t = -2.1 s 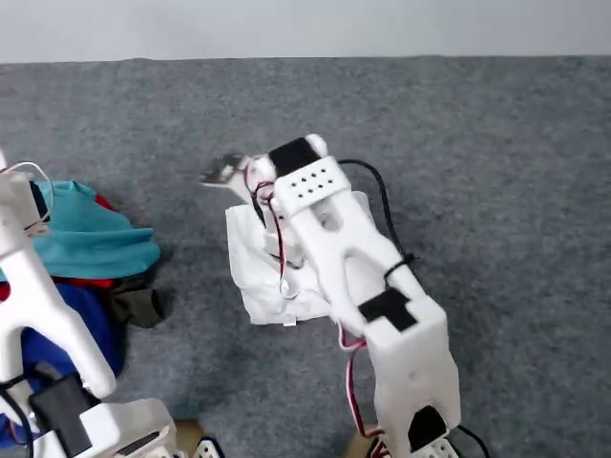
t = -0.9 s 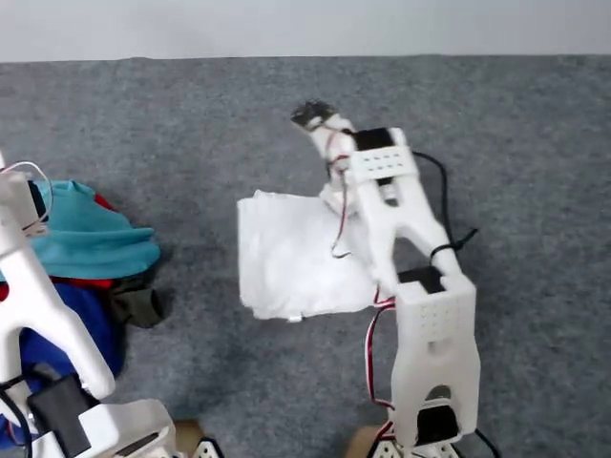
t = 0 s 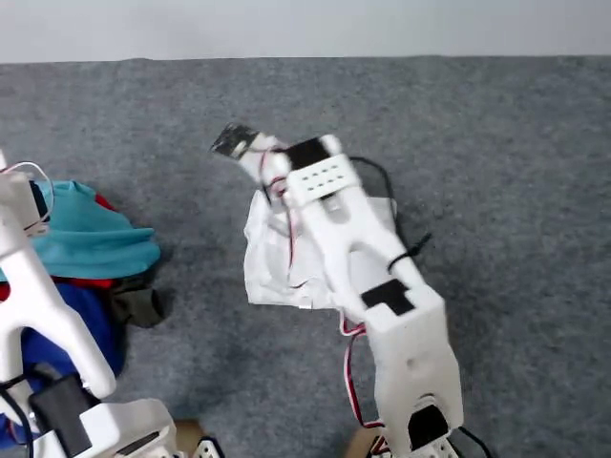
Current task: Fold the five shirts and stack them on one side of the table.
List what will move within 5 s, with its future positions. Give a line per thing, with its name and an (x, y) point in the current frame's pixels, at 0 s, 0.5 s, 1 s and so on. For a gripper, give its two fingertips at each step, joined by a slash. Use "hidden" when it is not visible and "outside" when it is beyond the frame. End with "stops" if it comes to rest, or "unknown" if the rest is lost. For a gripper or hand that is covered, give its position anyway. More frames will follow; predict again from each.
folded white shirt: (321, 249) (321, 249) (321, 249) (321, 249) (321, 249) (321, 249) (321, 253) (321, 255) (337, 254) (370, 246) (392, 234)
left gripper: (35, 231)/(39, 223) (35, 231)/(39, 223) (35, 231)/(39, 223) (36, 232)/(40, 225) (39, 239)/(43, 231) (44, 244)/(48, 237) stops
right gripper: (293, 226)/(301, 221) (277, 228)/(285, 223) (276, 254)/(284, 249) (262, 263)/(273, 259) (309, 243)/(332, 241) (342, 257)/(387, 261) (353, 283)/(405, 270) (353, 290)/(404, 273) (379, 282)/(421, 268) (424, 260)/(458, 247) (457, 229)/(474, 224)

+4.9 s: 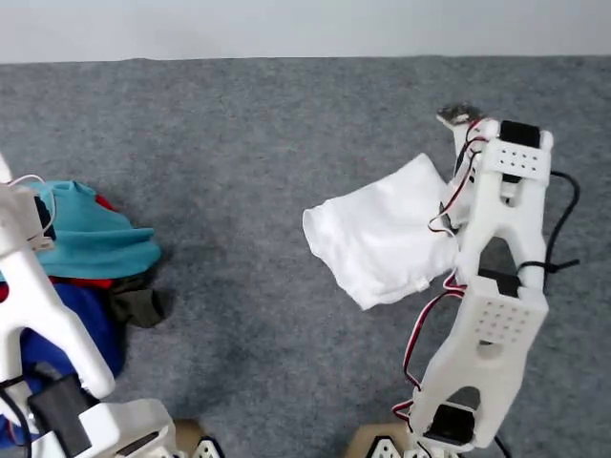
left gripper: (45, 245)/(49, 238) (45, 245)/(49, 238) (47, 246)/(51, 239) (53, 250)/(57, 242) stops
right gripper: (457, 231)/(475, 225) (456, 221)/(472, 218) (387, 235)/(401, 230) (372, 228)/(385, 224) (353, 223)/(365, 218) (369, 223)/(382, 218) (422, 220)/(437, 218) (432, 209)/(452, 209) (419, 236)/(448, 235) (356, 289)/(381, 277) (345, 280)/(369, 271)

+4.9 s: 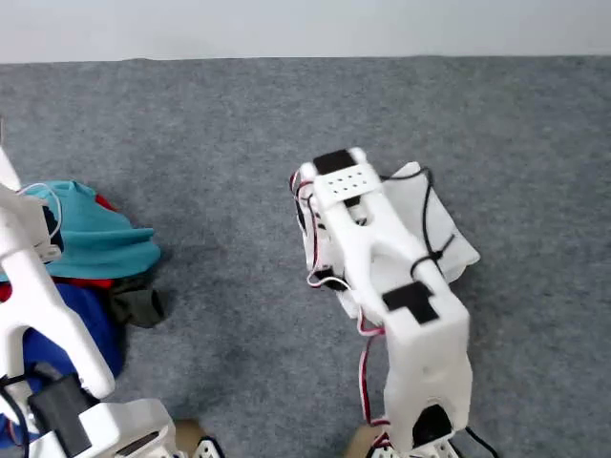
folded white shirt: (387, 240) (388, 241) (388, 241) (388, 241) (388, 241) (388, 241) (388, 241) (387, 239) (386, 237) (394, 238) (406, 246)
left gripper: (57, 252)/(61, 244) (57, 252)/(61, 244) (57, 252)/(61, 244) (57, 252)/(61, 244) (62, 250)/(66, 243) (75, 246)/(79, 239) (88, 241)/(92, 236) stops
right gripper: (340, 288)/(365, 278) (364, 248)/(386, 244) (331, 254)/(360, 246) (336, 226)/(368, 222) (345, 215)/(384, 218) (362, 227)/(412, 244) (378, 239)/(440, 269) (384, 238)/(433, 262) (390, 236)/(427, 255) (398, 236)/(434, 250) (410, 245)/(453, 251)

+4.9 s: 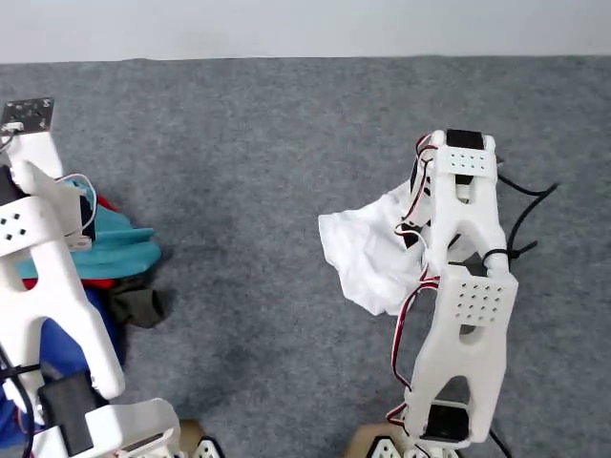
folded white shirt: (406, 245) (405, 249) (402, 250) (400, 249) (401, 246) (437, 249) (519, 261) (574, 276) stops
right gripper: (409, 246)/(450, 248) (418, 239)/(469, 262) (409, 261)/(461, 271) (405, 268)/(452, 271) (405, 265)/(440, 265) (445, 265)/(467, 266) (539, 271)/(553, 277) (597, 287)/(609, 293) (596, 285)/(606, 292) (571, 267)/(586, 274) (562, 252)/(575, 258)

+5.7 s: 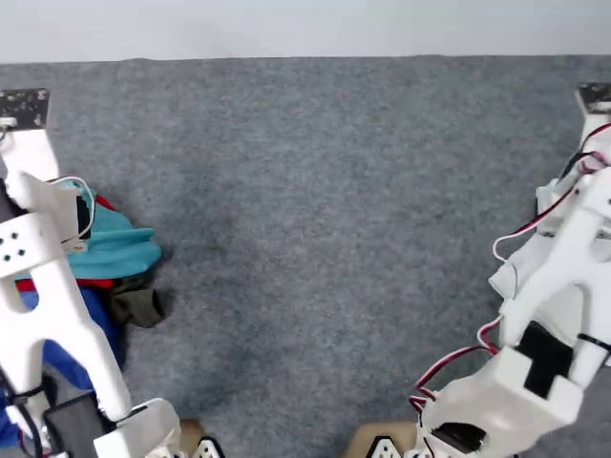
royal blue shirt: (52, 349) (52, 349) (52, 346) (54, 313) (87, 217) (153, 156) (203, 199) (252, 242) stops
left gripper: (82, 239)/(87, 234) (32, 299)/(58, 274) (15, 316)/(36, 294) (18, 254)/(25, 247) (39, 127)/(47, 120) (89, 67)/(104, 61) (107, 114)/(141, 109) (126, 160)/(178, 156) (124, 161)/(169, 156) (122, 161)/(161, 156) (122, 160)/(160, 156)
right gripper: (549, 232)/(560, 236) (505, 271)/(517, 273) (484, 295)/(496, 297) (482, 302)/(494, 304) (482, 302)/(494, 304) (467, 300)/(479, 300) (430, 292)/(443, 290) (393, 285)/(407, 281) (353, 275)/(374, 266) (312, 264)/(342, 252) (314, 265)/(327, 258)

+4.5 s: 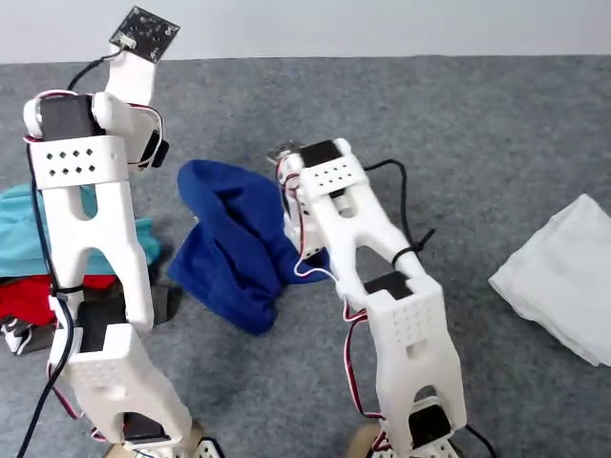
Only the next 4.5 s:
royal blue shirt: (252, 242) (252, 242) (248, 239) (301, 219) (363, 219) (363, 219) (361, 215) (347, 214) (334, 213) (323, 212)
left gripper: (122, 161)/(161, 156) (122, 160)/(160, 156) (100, 136)/(139, 124) (169, 186)/(209, 177) (293, 292)/(312, 287) (289, 338)/(320, 302) (282, 307)/(289, 303) (237, 267)/(259, 263) (193, 227)/(229, 222) (158, 195)/(205, 190)
right gripper: (312, 264)/(342, 252) (314, 265)/(327, 258) (329, 224)/(339, 219) (426, 158)/(434, 156) (497, 154)/(506, 154) (497, 154)/(506, 154) (497, 154)/(506, 154) (491, 153)/(500, 153) (485, 153)/(494, 152) (480, 153)/(489, 152)

